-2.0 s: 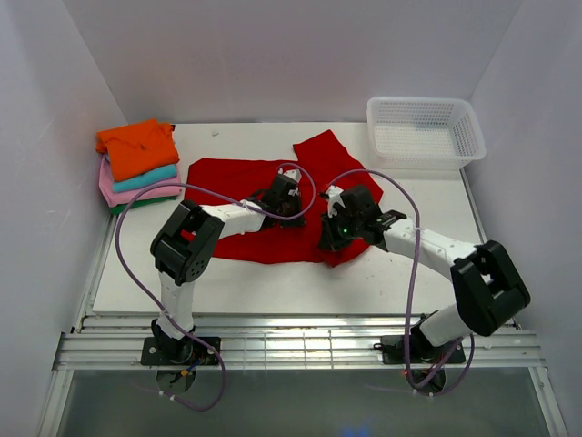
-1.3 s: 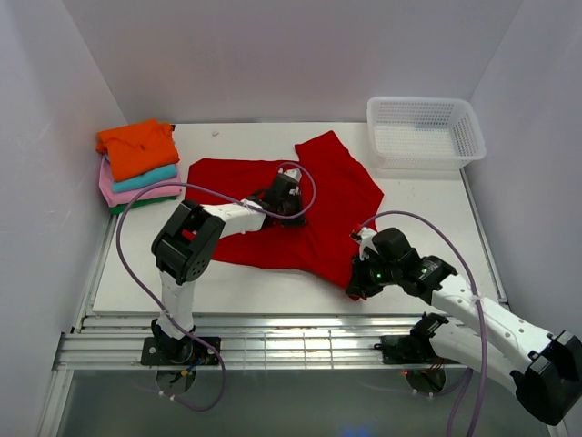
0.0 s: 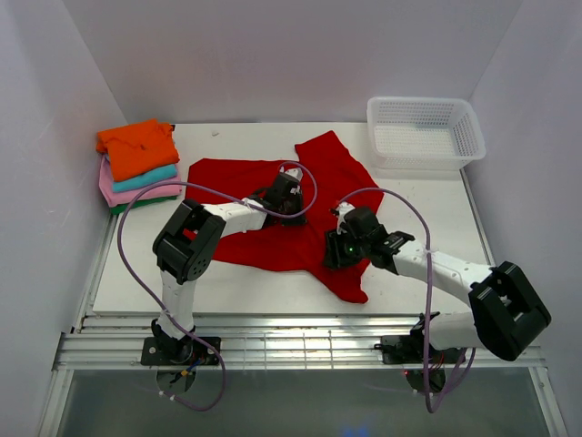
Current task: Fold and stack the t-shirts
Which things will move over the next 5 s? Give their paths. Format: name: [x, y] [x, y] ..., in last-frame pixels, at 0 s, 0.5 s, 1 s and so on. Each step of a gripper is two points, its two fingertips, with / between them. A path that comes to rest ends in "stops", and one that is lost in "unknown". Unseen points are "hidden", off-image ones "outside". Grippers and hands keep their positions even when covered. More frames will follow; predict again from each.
robot's left gripper: [306, 223]/[306, 223] [306, 223]/[306, 223] [305, 224]/[305, 224] [305, 224]/[305, 224] [303, 222]/[303, 222] [241, 154]/[271, 148] [205, 175]/[232, 166] [189, 173]/[215, 164] [182, 175]/[208, 164] [183, 179]/[208, 169] [185, 187]/[210, 176]
robot's right gripper: [323, 263]/[335, 259] [325, 263]/[329, 261] [324, 262]/[324, 262] [322, 301]/[324, 300] [314, 316]/[322, 307] [291, 218]/[311, 208] [309, 158]/[325, 157] [322, 151]/[340, 150] [330, 144]/[350, 141] [331, 148]/[350, 145] [341, 147]/[344, 147]

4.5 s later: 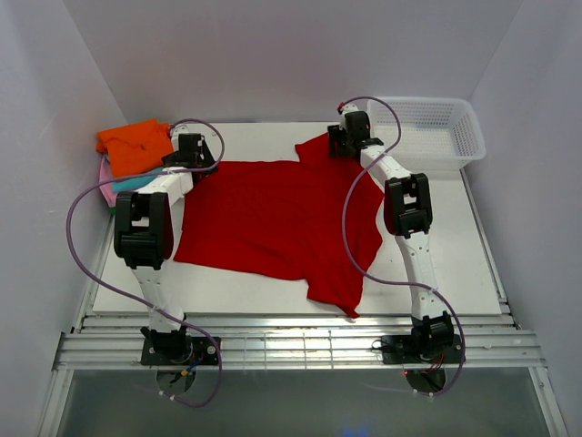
red t-shirt: [290, 219] [290, 219] [290, 219] [290, 219] [290, 219] [290, 219] [290, 220] [290, 222] [290, 228] [290, 235] [290, 238]
robot's left gripper: [183, 180]/[208, 169] [185, 187]/[210, 176] [184, 165]/[207, 155] [186, 171]/[207, 163] [197, 162]/[197, 162] [188, 168]/[205, 162] [196, 166]/[196, 166] [195, 171]/[196, 171] [188, 160]/[188, 160] [189, 185]/[189, 184] [188, 191]/[189, 190]
robot's right gripper: [331, 148]/[349, 145] [342, 147]/[344, 147] [344, 150]/[345, 150] [344, 152]/[345, 151] [342, 154]/[343, 153] [342, 154]/[343, 154] [341, 154]/[342, 154] [344, 151]/[345, 151] [345, 164]/[345, 164] [348, 183]/[349, 182] [352, 204]/[352, 204]

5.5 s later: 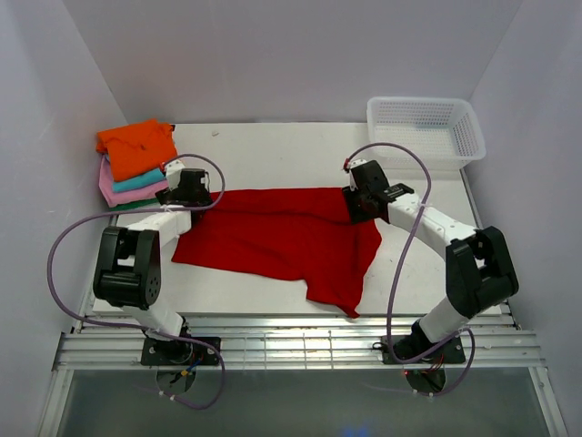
robot's left gripper: [175, 212]/[199, 200] [258, 172]/[263, 170] [290, 188]/[290, 188] [293, 195]/[293, 195] [295, 197]/[295, 197] [295, 198]/[295, 198] [294, 199]/[294, 199] [311, 196]/[311, 196] [320, 203]/[320, 203] [327, 215]/[327, 215] [331, 223]/[331, 223]
robot's right gripper: [353, 217]/[365, 213] [332, 195]/[345, 190] [311, 185]/[322, 181] [310, 190]/[318, 187] [316, 195]/[316, 195] [313, 230]/[314, 230] [312, 250]/[323, 243] [319, 212]/[335, 205] [329, 204]/[339, 201] [339, 202]/[339, 202] [343, 241]/[344, 241]

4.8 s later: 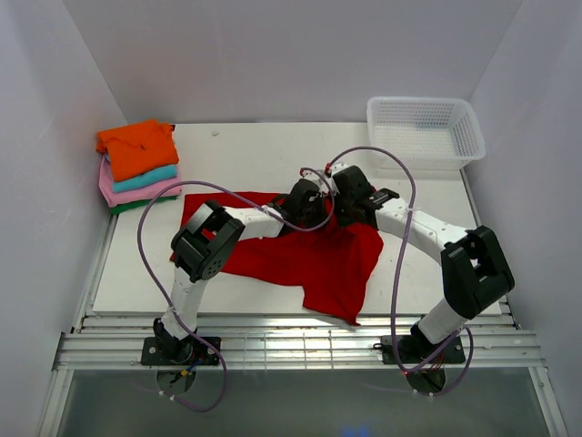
red t-shirt: [290, 243] [290, 243] [290, 243] [291, 243] [297, 241] [309, 240] [319, 239] stops
robot's left gripper: [331, 222]/[331, 222] [329, 221]/[329, 221] [310, 190]/[310, 190] [296, 203]/[296, 203] [297, 210]/[297, 210] [311, 206]/[311, 206] [291, 169]/[291, 169] [204, 193]/[230, 183] [209, 201]/[235, 191] [212, 202]/[237, 193] [216, 191]/[240, 182]
robot's right gripper: [338, 220]/[340, 219] [344, 258]/[359, 252] [356, 201]/[358, 201] [355, 199]/[356, 199] [364, 195]/[365, 195] [387, 193]/[388, 193] [387, 185]/[395, 184] [312, 165]/[322, 162] [260, 193]/[268, 189] [264, 197]/[268, 195] [269, 194]/[270, 194]

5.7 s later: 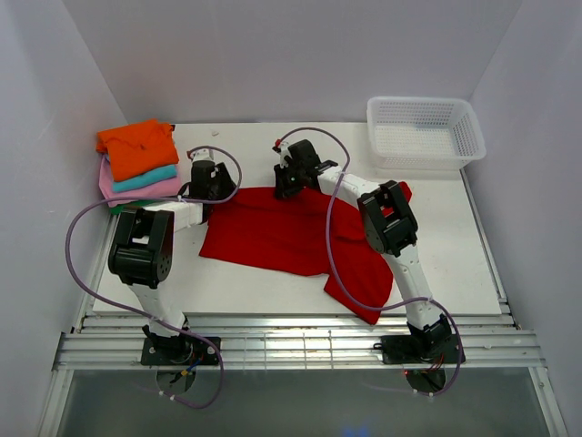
robot's left gripper: [221, 192]/[237, 186] [222, 195]/[234, 191] [220, 197]/[232, 193] [228, 198]/[228, 198] [227, 208]/[227, 208] [226, 217]/[226, 217] [238, 189]/[238, 189] [234, 208]/[234, 208] [233, 224]/[233, 224] [243, 191]/[243, 191] [235, 209]/[235, 209]

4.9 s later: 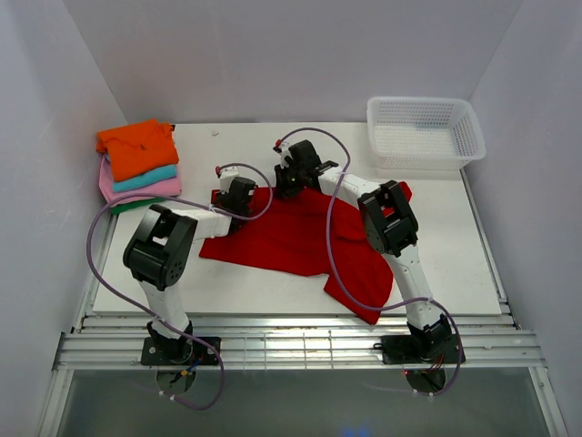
red t-shirt: [319, 239] [319, 239] [319, 239] [319, 239] [319, 239] [319, 238] [318, 238] [312, 230] [307, 223] stops
robot's left gripper: [236, 208]/[236, 208] [225, 215]/[225, 215] [216, 220]/[216, 220] [214, 195]/[214, 195] [232, 206]/[232, 206] [233, 208]/[233, 208] [229, 206]/[229, 206] [223, 205]/[223, 205] [214, 202]/[214, 202] [206, 199]/[206, 199] [217, 182]/[217, 182]
robot's right gripper: [275, 196]/[276, 196] [275, 196]/[276, 196] [275, 196]/[276, 196] [275, 197]/[276, 197] [299, 196]/[300, 195] [331, 205]/[332, 205] [359, 203]/[359, 203] [347, 195]/[348, 195] [341, 183]/[342, 183] stops

